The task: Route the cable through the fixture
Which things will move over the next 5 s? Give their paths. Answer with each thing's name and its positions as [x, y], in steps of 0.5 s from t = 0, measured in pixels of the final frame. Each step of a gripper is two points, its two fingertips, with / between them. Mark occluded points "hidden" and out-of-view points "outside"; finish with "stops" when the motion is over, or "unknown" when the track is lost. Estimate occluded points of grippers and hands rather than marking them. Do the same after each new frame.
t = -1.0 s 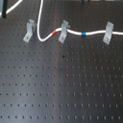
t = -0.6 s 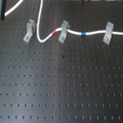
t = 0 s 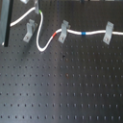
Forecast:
white cable with colored bands: [51, 39] [51, 39] [52, 37] [53, 35] [53, 33] [53, 34] [54, 32] [54, 32] [52, 35] [52, 36] [52, 36]
robot gripper: [37, 13]/[38, 11] [36, 15]/[37, 13] [33, 18]/[34, 15] [29, 20]/[30, 17] [26, 22]/[26, 19] [26, 23]/[27, 20] [24, 22]/[25, 19] [22, 20]/[23, 18] [21, 20]/[22, 17] [24, 22]/[24, 19] [26, 23]/[25, 20]

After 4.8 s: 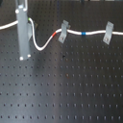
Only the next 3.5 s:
white cable with colored bands: [52, 36] [52, 36] [52, 36] [52, 35] [52, 34] [52, 33] [52, 31] [52, 30]
robot gripper: [26, 22]/[25, 20] [27, 23]/[26, 20] [27, 23]/[25, 21] [25, 23]/[23, 21] [24, 25]/[22, 23] [23, 27]/[20, 25] [20, 27]/[18, 25] [17, 26]/[15, 24]

